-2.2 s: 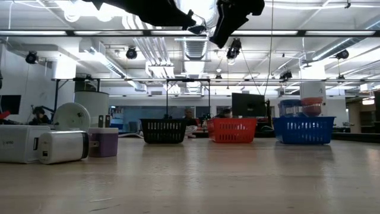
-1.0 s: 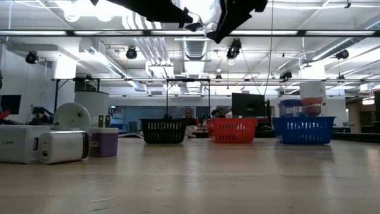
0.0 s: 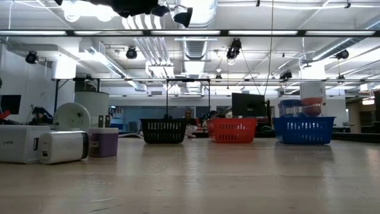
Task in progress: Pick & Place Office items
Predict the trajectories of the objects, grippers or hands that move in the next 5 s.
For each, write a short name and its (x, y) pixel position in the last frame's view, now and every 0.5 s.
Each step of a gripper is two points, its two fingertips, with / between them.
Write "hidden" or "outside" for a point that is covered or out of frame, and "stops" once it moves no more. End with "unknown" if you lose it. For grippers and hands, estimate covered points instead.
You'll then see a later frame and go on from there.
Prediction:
black-capped hourglass: (168, 11) (167, 4) (167, 2) (166, 1) hidden hidden hidden hidden hidden hidden hidden
robot's right gripper: outside outside (297, 6)/(284, 17) (295, 10)/(283, 18) outside outside outside outside outside outside outside

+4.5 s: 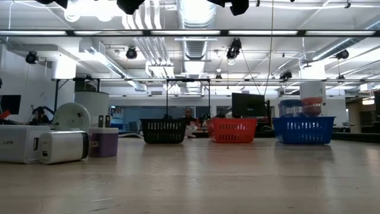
black-capped hourglass: hidden hidden hidden (260, 24) (289, 50) (295, 73) (293, 85) (293, 91) (292, 99) (292, 107) (292, 114)
robot's left gripper: outside outside (101, 8)/(101, 8) (101, 32)/(100, 32) (101, 28)/(100, 27) stops
robot's right gripper: outside outside outside (279, 16)/(270, 20) (305, 37)/(294, 42) (303, 62)/(292, 66) (303, 72)/(292, 75) (300, 78)/(290, 80) (299, 82)/(290, 84) (299, 90)/(289, 92) (299, 98)/(289, 100)

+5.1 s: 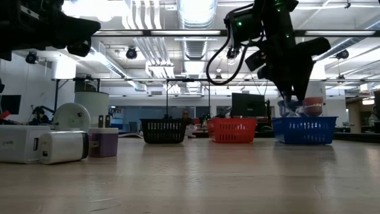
robot's right gripper: (300, 99)/(290, 101) (304, 99)/(288, 102) (299, 89)/(285, 93) (292, 81)/(279, 85) (273, 74)/(263, 76) (285, 80)/(266, 84) (284, 94)/(265, 96) (285, 99)/(270, 101) (280, 98)/(277, 99) (280, 97)/(278, 97) (282, 97)/(281, 96)

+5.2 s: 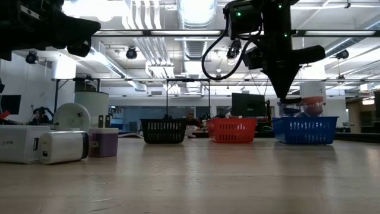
robot's left gripper: (100, 28)/(100, 27) (100, 28)/(100, 27) (100, 28)/(100, 27) (105, 30)/(105, 30) (102, 33)/(102, 33) (103, 45)/(103, 45) (99, 38)/(99, 38) (96, 50)/(96, 50) (94, 46)/(94, 45) stops
robot's right gripper: (283, 98)/(281, 97) (283, 97)/(281, 96) (266, 64)/(265, 64) outside outside (295, 16)/(294, 18) (299, 21)/(297, 23) (297, 37)/(296, 38) (295, 38)/(294, 39) (303, 26)/(301, 28) (295, 37)/(294, 38)

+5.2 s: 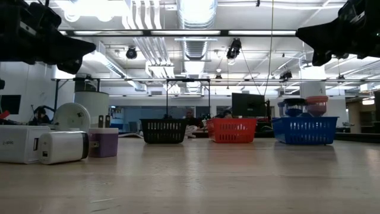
robot's left gripper: (93, 48)/(93, 48) (104, 35)/(104, 35) (107, 28)/(107, 28) (102, 44)/(101, 44) (102, 46)/(101, 45) (102, 46)/(101, 45) (102, 45)/(101, 45) (102, 46)/(101, 45) (102, 47)/(101, 46) stops
robot's right gripper: (297, 32)/(296, 33) (296, 38)/(294, 40) (297, 39)/(296, 40) (308, 17)/(306, 19) (305, 40)/(304, 42) (341, 65)/(340, 67) (376, 79)/(373, 81) outside outside outside outside

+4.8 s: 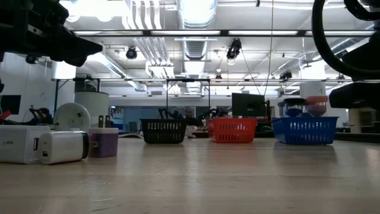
flat white rectangular item: hidden (335, 76) (278, 17) (277, 1) (292, 6) (303, 12) (308, 17) (305, 26) (302, 32) (301, 30) (278, 39)
robot's left gripper: (102, 49)/(101, 49) (102, 49)/(101, 49) (102, 49)/(101, 49) (102, 44)/(102, 44) (103, 36)/(103, 35) (106, 37)/(106, 37) (106, 36)/(106, 36) (106, 36)/(106, 36) (106, 32)/(106, 32) (106, 31)/(106, 30) (106, 26)/(106, 26)
robot's right gripper: outside outside/(364, 120) (272, 1)/(259, 14) outside outside/(289, 8) (304, 8)/(297, 15) (312, 10)/(304, 18) (305, 26)/(299, 32) (302, 34)/(297, 40) (301, 34)/(296, 40) (279, 35)/(278, 40)

